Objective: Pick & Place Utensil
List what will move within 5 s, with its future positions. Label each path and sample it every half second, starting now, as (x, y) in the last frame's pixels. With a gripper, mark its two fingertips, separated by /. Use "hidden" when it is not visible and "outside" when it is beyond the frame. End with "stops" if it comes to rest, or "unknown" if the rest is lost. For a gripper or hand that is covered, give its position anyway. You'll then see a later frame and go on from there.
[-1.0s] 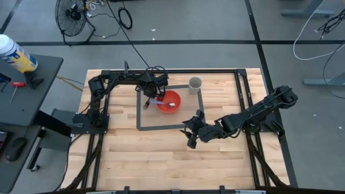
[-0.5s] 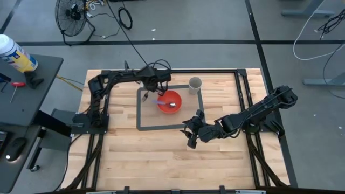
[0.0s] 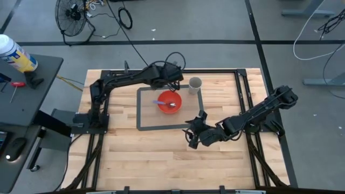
metal fork: (165, 81) (177, 89) (178, 91) (176, 92) (175, 94) (175, 96) stops
robot's left gripper: (165, 75)/(165, 76) (180, 86)/(180, 86) (178, 89)/(178, 89) (177, 90)/(178, 90) (177, 94)/(177, 94) (176, 94)/(177, 94) (176, 94)/(176, 95) (176, 95)/(177, 95) (175, 94)/(177, 95) (175, 94)/(178, 96) (158, 91)/(161, 94)
robot's right gripper: (182, 129)/(185, 122) (184, 131)/(186, 123) (184, 131)/(186, 123) (184, 131)/(186, 123) (184, 131)/(186, 124) (184, 131)/(186, 124) (184, 131)/(186, 124) (184, 131)/(186, 124) (184, 131)/(186, 124) (184, 131)/(186, 124) (186, 136)/(188, 127)

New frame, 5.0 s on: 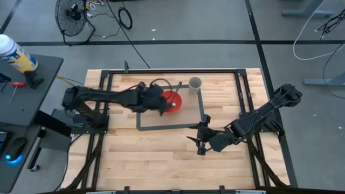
robot's left gripper: (158, 91)/(161, 94) (149, 99)/(150, 100) (149, 97)/(149, 97) (132, 97)/(132, 98) (127, 100)/(127, 101) (130, 104)/(130, 104) (129, 102)/(129, 102) (133, 107)/(133, 107) stops
robot's right gripper: (186, 136)/(188, 127) (180, 130)/(182, 121) (176, 119)/(177, 110) (204, 112)/(204, 107) (220, 113)/(219, 109) (229, 115)/(228, 112) (222, 112)/(222, 112) (218, 115)/(218, 115) (216, 112)/(216, 111) stops

